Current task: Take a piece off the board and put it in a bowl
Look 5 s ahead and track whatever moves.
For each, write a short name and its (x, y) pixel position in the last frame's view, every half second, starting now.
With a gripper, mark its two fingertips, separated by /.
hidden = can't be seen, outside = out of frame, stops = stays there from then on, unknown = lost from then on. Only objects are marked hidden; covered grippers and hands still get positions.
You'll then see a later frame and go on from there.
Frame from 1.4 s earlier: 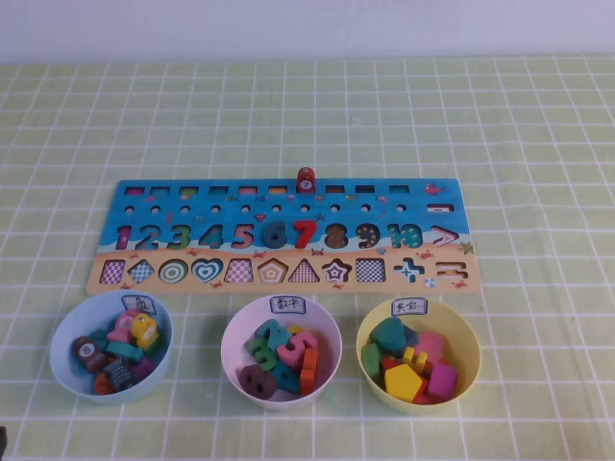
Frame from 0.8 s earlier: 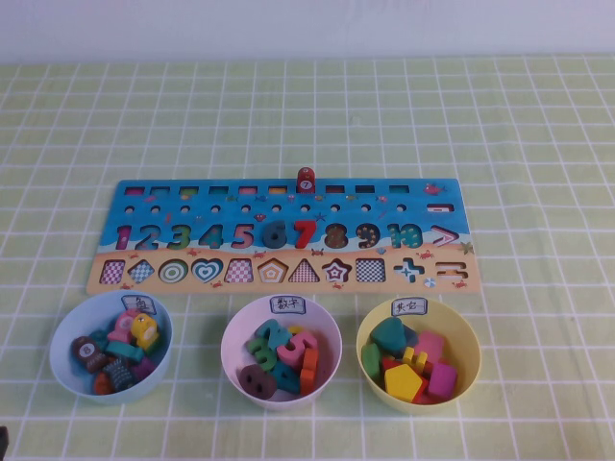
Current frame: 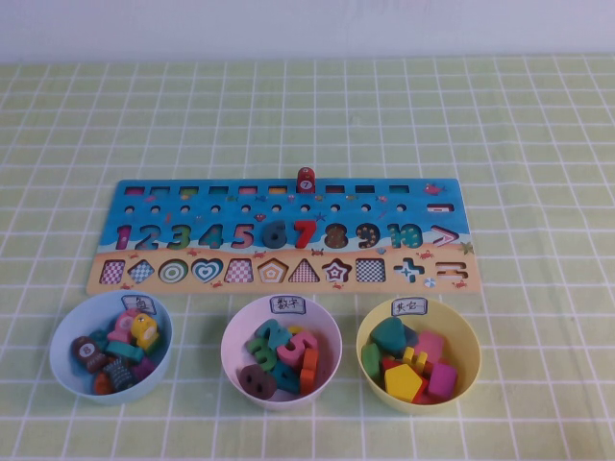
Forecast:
dark blue number 6 piece: (274, 234) (274, 234) (274, 234) (274, 234) (274, 234) (274, 234) (274, 234) (274, 234) (274, 234) (272, 228) (244, 167)
robot's left gripper: outside (26, 346)/(26, 346) (27, 217)/(27, 217) (175, 189)/(175, 189) (250, 196)/(267, 203) (267, 224)/(294, 235) (259, 225)/(286, 236) (263, 223)/(289, 234) (264, 231)/(284, 239) (260, 224)/(278, 232) (232, 157)/(253, 167)

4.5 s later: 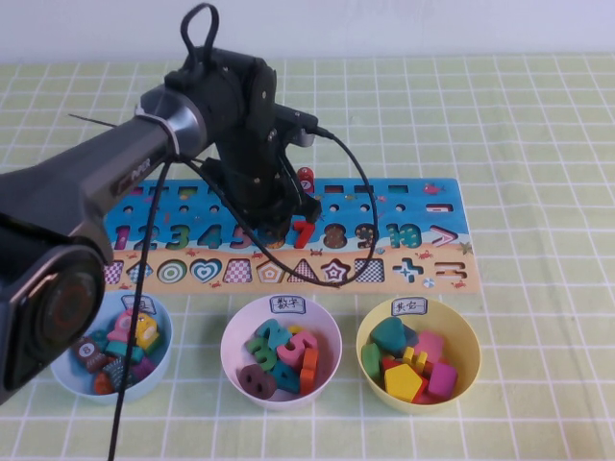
dark blue number 6 piece: (272, 228) (244, 167) (177, 276) hidden hidden (296, 340) stops
robot's left gripper: (260, 224)/(278, 232) (232, 157)/(253, 167) (161, 264)/(185, 276) (268, 337)/(288, 356) (273, 339)/(292, 357) (264, 308)/(302, 343) (264, 171)/(264, 171) (179, 336)/(179, 336) (143, 430)/(143, 430) (92, 371)/(92, 371) outside

